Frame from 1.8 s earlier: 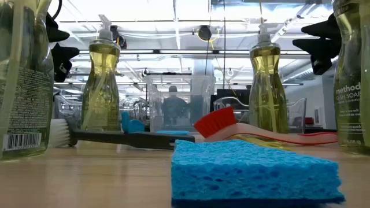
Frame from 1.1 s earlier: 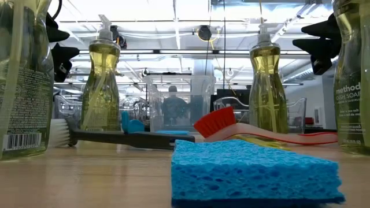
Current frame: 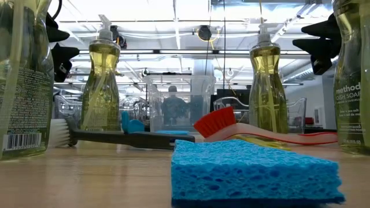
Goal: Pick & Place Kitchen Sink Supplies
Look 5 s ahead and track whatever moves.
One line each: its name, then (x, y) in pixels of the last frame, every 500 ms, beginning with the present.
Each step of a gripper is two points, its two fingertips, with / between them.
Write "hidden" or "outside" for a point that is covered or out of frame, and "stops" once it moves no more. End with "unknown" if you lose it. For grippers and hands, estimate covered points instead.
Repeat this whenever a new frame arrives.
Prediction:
robot's left gripper: (80, 52)/(68, 38) (80, 52)/(68, 37) (79, 52)/(68, 38) (81, 52)/(69, 38) (81, 48)/(71, 32) (82, 39)/(71, 23) (82, 31)/(71, 14) stops
robot's right gripper: (301, 48)/(294, 58) (301, 47)/(294, 57) (300, 46)/(294, 58) (305, 20)/(297, 33) (299, 12)/(292, 24) (292, 9)/(284, 22) (288, 26)/(282, 40) (279, 42)/(276, 54) (278, 42)/(274, 55) (282, 60)/(278, 71) (280, 52)/(276, 65)

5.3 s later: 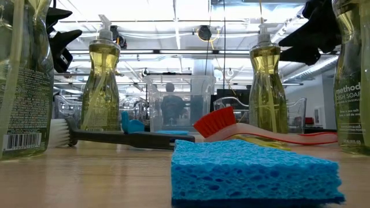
yellow dish soap bottle: (268, 90) (267, 90) (267, 90) (266, 90) (265, 90) (260, 78) (256, 67) (253, 59) (252, 58) (250, 53) (239, 43)
robot's left gripper: (82, 32)/(71, 14) (82, 32)/(71, 15) (82, 32)/(71, 15) (82, 32)/(71, 15) (82, 32)/(71, 15) (82, 32)/(71, 15) (82, 20)/(69, 2) outside outside outside outside
robot's right gripper: (278, 45)/(275, 59) (272, 32)/(270, 46) (257, 39)/(258, 52) (252, 43)/(254, 54) (251, 41)/(252, 46) (251, 34)/(251, 39) (248, 10)/(249, 17) (247, 6)/(248, 13) (247, 6)/(248, 13) (246, 2)/(247, 9) outside

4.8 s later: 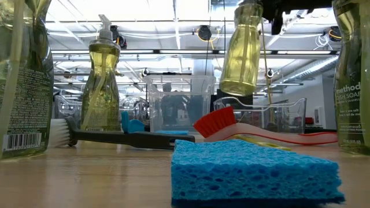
yellow dish soap bottle: (242, 49) (235, 36) (236, 31) (237, 31) (234, 33) (225, 32) (219, 30) (217, 27) (205, 29) (186, 46) (177, 68)
robot's left gripper: outside outside (213, 3)/outside (224, 6)/outside (230, 16)/outside (232, 21)/outside (233, 16)/(237, 2) (231, 15)/(236, 0) (211, 18)/(218, 9) (187, 34)/(195, 30) (179, 58)/(189, 57)
robot's right gripper: outside/(241, 3) outside outside outside outside outside outside outside outside outside outside

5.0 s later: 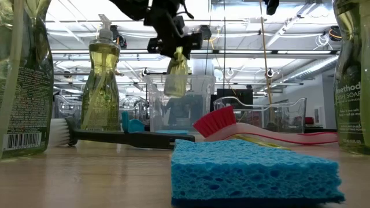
yellow dish soap bottle: (177, 68) (175, 86) (169, 93) (170, 96) (171, 98) (171, 101) (171, 101) (170, 101) (169, 101) stops
robot's left gripper: (179, 58)/(189, 57) (177, 73)/(187, 72) (170, 79)/(180, 78) (169, 79)/(183, 78) (168, 80)/(182, 81) (169, 84)/(182, 84) (167, 86)/(181, 87) (167, 87)/(181, 88) (167, 85)/(184, 87) (165, 77)/(181, 82) (162, 69)/(178, 76)

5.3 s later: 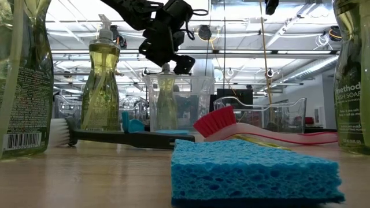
robot's left gripper: (163, 65)/(179, 71) (161, 45)/(178, 51) (156, 5)/(175, 6) outside outside (89, 8)/outside (69, 29)/(85, 20) (74, 37)/(91, 28) (90, 39)/(107, 35) (101, 43)/(118, 40) (102, 46)/(119, 44)

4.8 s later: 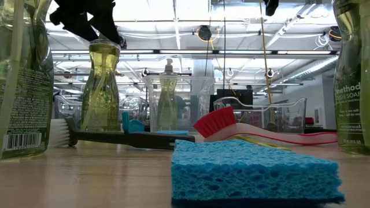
yellow dish soap bottle: (101, 88) (102, 88) (100, 88) (95, 72) (130, 29) (169, 12) (197, 2) (210, 1) (215, 2) (220, 3) (220, 4)
robot's left gripper: (102, 46)/(119, 45) (104, 49)/(119, 46) (111, 48)/(118, 47) (112, 27)/(118, 24) outside outside outside outside outside outside outside

